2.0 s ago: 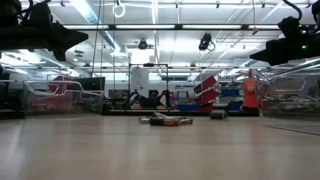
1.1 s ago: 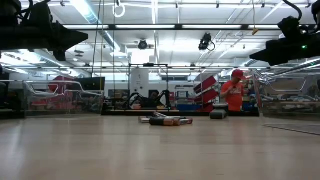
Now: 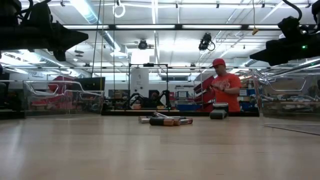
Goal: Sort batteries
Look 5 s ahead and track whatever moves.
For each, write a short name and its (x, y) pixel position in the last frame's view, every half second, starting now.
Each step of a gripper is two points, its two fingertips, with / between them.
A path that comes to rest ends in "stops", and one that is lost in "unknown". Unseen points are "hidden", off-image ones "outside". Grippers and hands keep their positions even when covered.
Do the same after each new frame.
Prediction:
robot's left gripper: (88, 37)/(88, 37) (86, 28)/(86, 28) (82, 14)/(82, 14) (104, 9)/(104, 9) (124, 41)/(124, 41) (134, 70)/(134, 70) (150, 87)/(150, 87) (149, 100)/(149, 100) (146, 109)/(146, 110) (145, 120)/(145, 122) (144, 120)/(144, 120)
robot's right gripper: (250, 57)/(250, 57) (250, 57)/(250, 57) (250, 56)/(250, 56) (252, 18)/(252, 18) (236, 9)/(236, 9) (231, 0)/(231, 0) (231, 0)/(231, 0) (231, 0)/(231, 0) (230, 4)/(230, 4) (228, 9)/(228, 9) (227, 9)/(227, 9)

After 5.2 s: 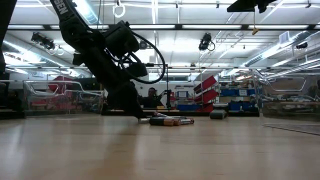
black and copper battery: (146, 118) (139, 68) (94, 57) (76, 68) (67, 73) (60, 98) (57, 114) (59, 114) stops
robot's left gripper: (143, 119)/(143, 119) (133, 66)/(133, 66) (90, 58)/(90, 58) (67, 71)/(68, 71) (64, 72)/(66, 73) (62, 72)/(67, 73) (107, 54)/(109, 52) (144, 51)/(144, 49) (150, 95)/(150, 95) (146, 115)/(146, 116) (144, 120)/(145, 122)
robot's right gripper: (227, 9)/(227, 9) (227, 9)/(227, 9) (227, 9)/(227, 9) (223, 14)/(223, 14) (220, 18)/(220, 18) stops

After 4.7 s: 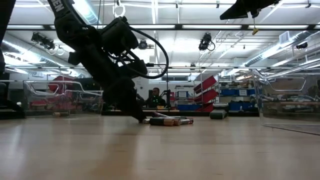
silver and red battery: (160, 116) (160, 116) (159, 116) (152, 101) (141, 76) (126, 58) (98, 67) (70, 76) (59, 89) (61, 105) (62, 114)
robot's left gripper: (145, 120)/(146, 121) (143, 121)/(144, 123) (142, 123)/(142, 123) (140, 119)/(140, 119) (137, 98)/(137, 98) (117, 51)/(118, 51) (81, 57)/(81, 57) (64, 78)/(64, 78) (54, 83)/(55, 84) (53, 84)/(55, 84) (68, 80)/(70, 80)

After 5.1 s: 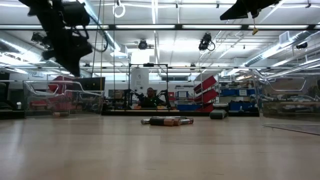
robot's left gripper: (78, 75)/(80, 75) (123, 47)/(124, 46) (153, 53)/(153, 53) (156, 89)/(155, 89) (162, 104)/(162, 104) (160, 110)/(160, 111) (160, 110)/(159, 112) (159, 112)/(158, 114) (161, 75)/(160, 74) (140, 46)/(139, 44) (128, 47)/(129, 45)
robot's right gripper: (220, 17)/(220, 17) (220, 17)/(220, 17) (220, 17)/(220, 17) (220, 17)/(220, 17) (220, 18)/(220, 18) (221, 19)/(221, 19) (221, 19)/(221, 19) (221, 19)/(221, 19) outside outside (173, 24)/(173, 24)

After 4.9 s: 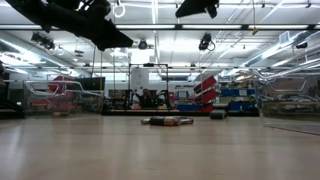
dark battery: (180, 118) (180, 118) (180, 118) (180, 118) (180, 118) (180, 118) (180, 118) (180, 118) (180, 118) (179, 118) (167, 91)
robot's left gripper: (131, 45)/(132, 43) (118, 56)/(120, 54) (117, 56)/(119, 54) (116, 59)/(117, 57) (116, 59)/(117, 58) (117, 59)/(119, 58) (118, 59)/(119, 58) (118, 59)/(119, 58) (118, 59)/(119, 58) (118, 59)/(119, 58) (121, 60)/(121, 58)
robot's right gripper: (176, 16)/(176, 16) (163, 56)/(163, 56) (164, 84)/(164, 84) (182, 103)/(182, 103) (184, 111)/(184, 110) (182, 112)/(183, 110) (181, 117)/(183, 115) (182, 123)/(183, 121) (183, 123)/(183, 123) (181, 117)/(182, 117) (175, 100)/(175, 100)

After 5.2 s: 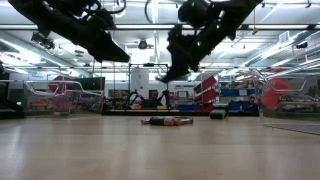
dark battery: (162, 80) (147, 58) (146, 57) (142, 57) (117, 57) (93, 58) (63, 69) (71, 80) (68, 91) (64, 103) (61, 113)
robot's left gripper: (129, 61)/(130, 59) (145, 62)/(146, 60) (148, 55)/(148, 53) (147, 55)/(148, 54) (126, 58)/(126, 58) (93, 56)/(93, 56) (64, 68)/(65, 68) (72, 79)/(72, 80) (71, 95)/(71, 95) (73, 96)/(75, 98) (89, 78)/(92, 79)
robot's right gripper: (162, 78)/(162, 78) (149, 58)/(150, 58) (149, 58)/(150, 58) (149, 58)/(150, 58) (162, 46)/(164, 46) (163, 49)/(164, 49) (163, 49)/(164, 49) (162, 48)/(164, 49) (162, 48)/(164, 49) (163, 49)/(164, 49) (171, 60)/(172, 60)

